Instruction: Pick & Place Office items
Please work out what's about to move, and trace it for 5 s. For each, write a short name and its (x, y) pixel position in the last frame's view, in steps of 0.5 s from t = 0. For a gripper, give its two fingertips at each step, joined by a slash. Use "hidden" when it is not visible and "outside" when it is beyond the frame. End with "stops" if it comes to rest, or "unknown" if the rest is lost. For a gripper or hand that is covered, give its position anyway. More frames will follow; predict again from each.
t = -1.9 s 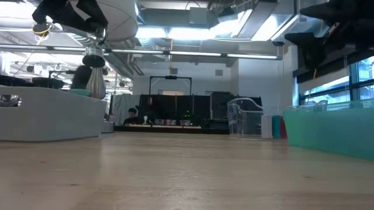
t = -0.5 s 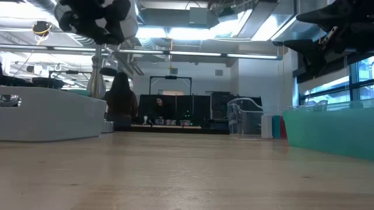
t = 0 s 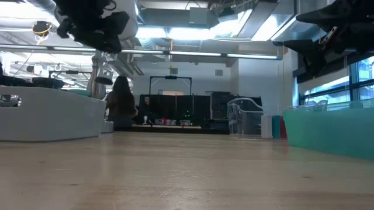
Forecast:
small shiny jar with black lid: (105, 72) (94, 76) (92, 79) (90, 83) (88, 86) (87, 87) (87, 87) (87, 87) (88, 89) (90, 92) (91, 94)
robot's left gripper: (109, 51)/(121, 50) (100, 54)/(108, 50) (99, 61)/(104, 57) (99, 66)/(102, 61) (99, 67)/(102, 61) (94, 74)/(97, 70) (94, 75)/(96, 70) (94, 75)/(97, 72) (94, 82)/(98, 80) (97, 88)/(103, 85) (99, 88)/(103, 84)

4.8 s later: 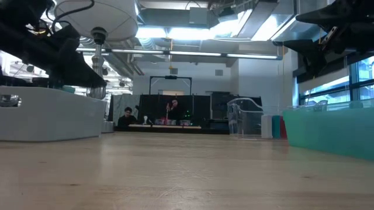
robot's left gripper: (100, 86)/(104, 83) (97, 90)/(102, 87) (97, 89)/(103, 86) (102, 73)/(109, 66) (109, 30)/(109, 17) (92, 28)/(86, 12) (84, 38)/(83, 26) (100, 46)/(99, 31) (99, 57)/(102, 47) (97, 59)/(102, 51) (97, 59)/(102, 50)

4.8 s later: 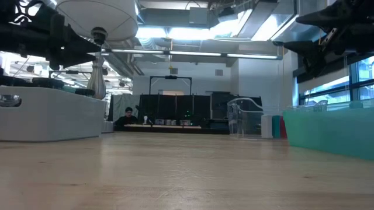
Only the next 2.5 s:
robot's right gripper: (296, 15)/(284, 40) (301, 6)/(287, 32) outside outside (305, 8)/(294, 21) (304, 12)/(293, 25)

